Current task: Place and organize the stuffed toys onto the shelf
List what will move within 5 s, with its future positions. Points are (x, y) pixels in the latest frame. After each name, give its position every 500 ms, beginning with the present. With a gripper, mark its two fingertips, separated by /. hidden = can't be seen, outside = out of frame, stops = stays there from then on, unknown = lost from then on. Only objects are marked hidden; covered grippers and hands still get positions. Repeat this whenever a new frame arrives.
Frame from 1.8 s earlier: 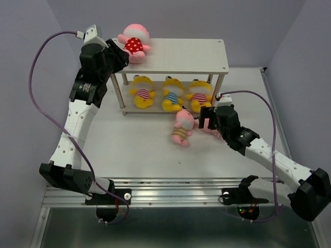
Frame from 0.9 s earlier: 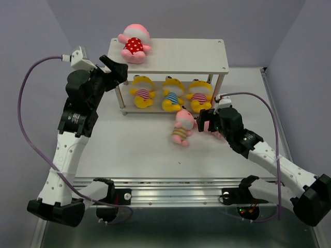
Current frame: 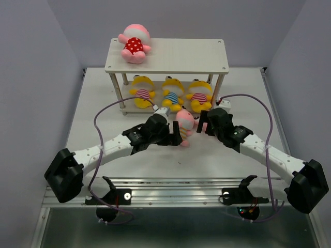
pink plush with orange-striped shirt: (183, 127) (183, 127) (183, 127) (184, 115) (173, 78) (163, 39) (169, 38) (173, 42) (170, 46) stops
robot's left gripper: (166, 138)/(181, 139) (171, 139)/(186, 143) (177, 140)/(177, 140) (176, 135)/(176, 135) (169, 102)/(169, 102) (162, 62)/(162, 62) (162, 60)/(162, 60) (164, 63)/(164, 63) (156, 57)/(166, 57) (153, 57)/(164, 57) (153, 54)/(166, 55)
robot's right gripper: (199, 125)/(216, 127) (209, 122)/(226, 127) (209, 122)/(226, 127) (212, 120)/(229, 126) (216, 120)/(233, 126) stops

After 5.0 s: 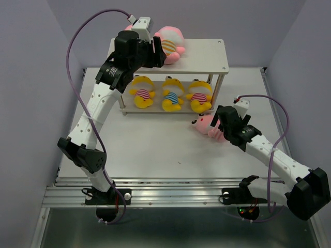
pink plush with pink-striped shirt: (211, 127) (211, 127) (211, 127) (211, 127) (211, 127) (211, 127) (211, 127) (211, 127) (211, 127) (211, 127) (211, 120)
robot's left gripper: (153, 54)/(166, 55) (157, 50)/(162, 51) (162, 52)/(162, 52) (160, 54)/(161, 54) (160, 54)/(161, 54) (154, 55)/(167, 56) (149, 55)/(168, 59) (141, 104)/(155, 105) (145, 133)/(158, 131) (143, 133)/(156, 130) (142, 131)/(156, 129)
robot's right gripper: (217, 119)/(235, 125) (217, 119)/(235, 125) (217, 119)/(235, 125) (217, 119)/(234, 125) (216, 119)/(234, 125) (216, 119)/(234, 125) (215, 120)/(233, 125) (215, 128)/(233, 132) (217, 136)/(235, 141) (216, 137)/(233, 140) (223, 135)/(223, 135)

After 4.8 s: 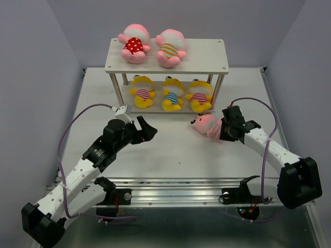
pink plush with pink-striped shirt: (209, 127) (213, 111) (213, 89) (218, 64) (213, 52) (206, 47) stops
robot's right gripper: (221, 137)/(224, 138) (227, 127)/(227, 127) (232, 100)/(232, 100) (232, 74)/(232, 74) (231, 57)/(231, 57) (211, 60)/(211, 60) (207, 60)/(209, 62) (196, 57)/(209, 66) (194, 53)/(214, 63) (213, 46)/(234, 54) (220, 46)/(230, 49)

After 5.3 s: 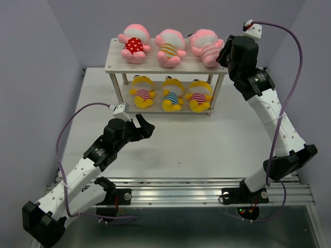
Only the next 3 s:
robot's right gripper: (222, 50)/(229, 52) (224, 52)/(224, 52) (223, 54)/(223, 54) (224, 56)/(224, 56) (220, 52)/(225, 57) (223, 47)/(239, 60) (231, 89)/(247, 101)

